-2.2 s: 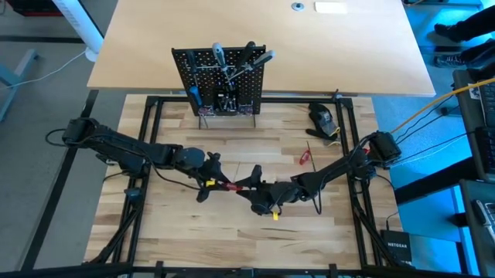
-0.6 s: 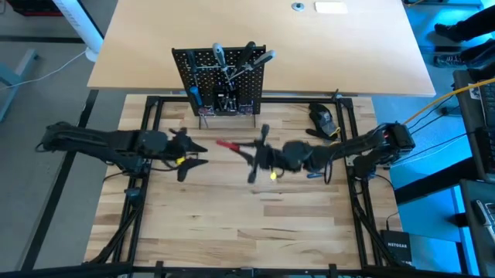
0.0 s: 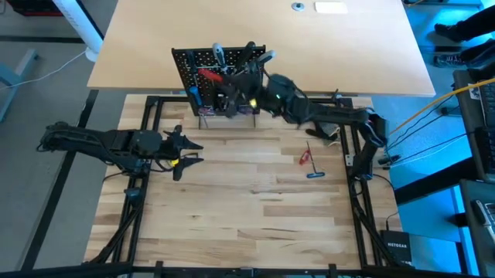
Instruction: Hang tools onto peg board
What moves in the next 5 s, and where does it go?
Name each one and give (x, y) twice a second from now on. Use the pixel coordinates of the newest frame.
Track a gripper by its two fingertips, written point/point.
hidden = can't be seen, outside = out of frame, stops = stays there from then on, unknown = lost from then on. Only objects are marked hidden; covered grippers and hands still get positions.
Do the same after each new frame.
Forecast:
red T-handle hex key: (212, 80) (214, 71) (215, 67) (217, 66) (217, 67) (217, 72) stops
robot's right gripper: (215, 81)/(217, 78) (216, 66)/(218, 64) (217, 65)/(219, 63) (219, 61)/(221, 58) (219, 65)/(221, 63) (217, 68)/(221, 64) (217, 69)/(222, 64) (218, 70)/(223, 64) (220, 68)/(226, 63) (222, 65)/(228, 60) (220, 69)/(225, 63)

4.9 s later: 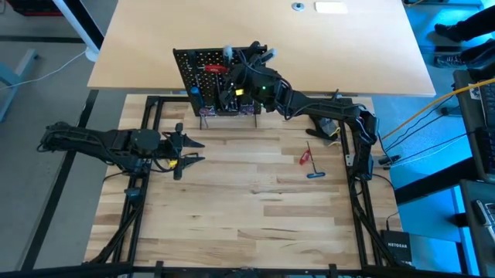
robot's right gripper: (220, 68)/(225, 63) (219, 71)/(224, 65) (216, 88)/(220, 81) (212, 80)/(213, 79) (215, 73)/(215, 73) (217, 69)/(217, 69) (216, 72)/(216, 72) (219, 105)/(219, 104) (266, 145)/(266, 144) (295, 141)/(295, 141) (308, 163)/(311, 157)

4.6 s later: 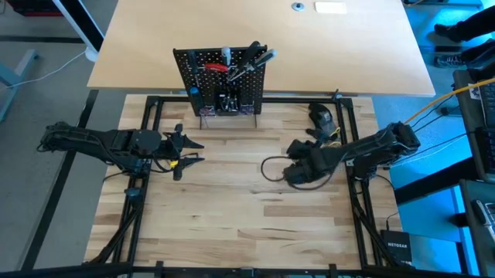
red T-handle hex key: hidden hidden hidden (306, 160) (303, 158) (286, 155) (254, 144) (231, 120) (221, 96) (216, 81) (217, 77)
robot's right gripper: (301, 143)/(302, 143) (307, 166)/(310, 160) (308, 163)/(311, 158) (308, 164)/(309, 162) (308, 161)/(308, 161) (291, 154)/(291, 154) (254, 147)/(254, 147) (229, 122)/(229, 122) (216, 96)/(216, 96) (215, 78)/(215, 78) (218, 72)/(218, 72)

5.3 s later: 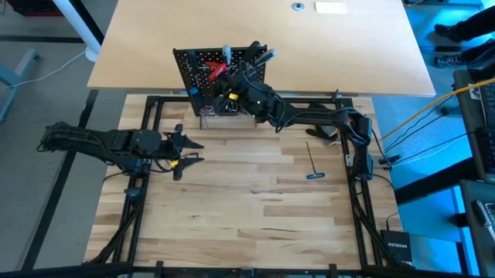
red T-handle hex key: (218, 76) (213, 92) (211, 98) (209, 104) (207, 107) (207, 105) (213, 90) (217, 78) (218, 77) (216, 80) (207, 100)
robot's left gripper: (204, 148)/(204, 158) (203, 145)/(204, 155) (195, 115)/(199, 126) (197, 106)/(203, 116) (191, 100)/(199, 109) (190, 99)/(198, 108) (185, 112)/(192, 121) stops
robot's right gripper: (217, 73)/(217, 73) (211, 90)/(212, 90) (208, 102)/(208, 102) (208, 103)/(208, 103) (206, 106)/(206, 106) (206, 106)/(206, 106) (213, 87)/(213, 87) (216, 76)/(216, 76) (218, 73)/(218, 73) (219, 75)/(219, 75) (209, 93)/(209, 93)

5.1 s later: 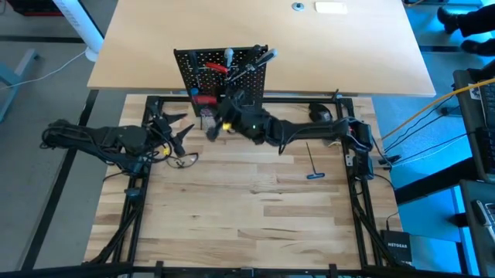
red T-handle hex key: (206, 104) (199, 118) (193, 129) (193, 133) (193, 134) (191, 133) (192, 133) (191, 134) (195, 120) (200, 102) (209, 85)
robot's left gripper: (187, 114)/(193, 124) (199, 122)/(203, 132) (198, 131)/(201, 142) (202, 128)/(205, 138) (203, 134)/(204, 135) (202, 134)/(202, 134) (202, 135)/(202, 135) (202, 135)/(202, 135) (202, 134)/(202, 135) (190, 125)/(193, 132) (187, 124)/(190, 132)
robot's right gripper: (205, 100)/(205, 100) (195, 127)/(195, 127) (195, 128)/(195, 128) (193, 132)/(193, 132) (193, 132)/(193, 132) (196, 134)/(196, 132) (195, 140)/(198, 131) (193, 137)/(195, 134) (195, 132)/(195, 132) (201, 111)/(201, 111) (216, 80)/(216, 80)

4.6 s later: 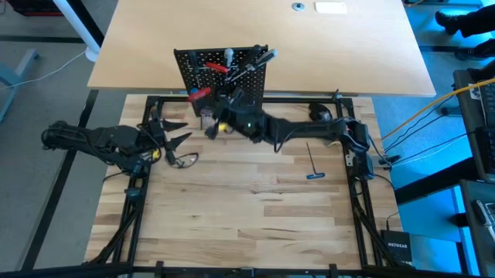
red T-handle hex key: (201, 99) (212, 82) (217, 74) stops
robot's right gripper: (204, 102)/(204, 102) (218, 80)/(218, 80) (222, 76)/(222, 76) (221, 81)/(222, 80) (219, 86)/(225, 82) (221, 88)/(227, 83) (222, 90)/(228, 86) (222, 95)/(228, 90) (235, 124)/(240, 117) (290, 145)/(295, 139) (310, 158)/(316, 154)

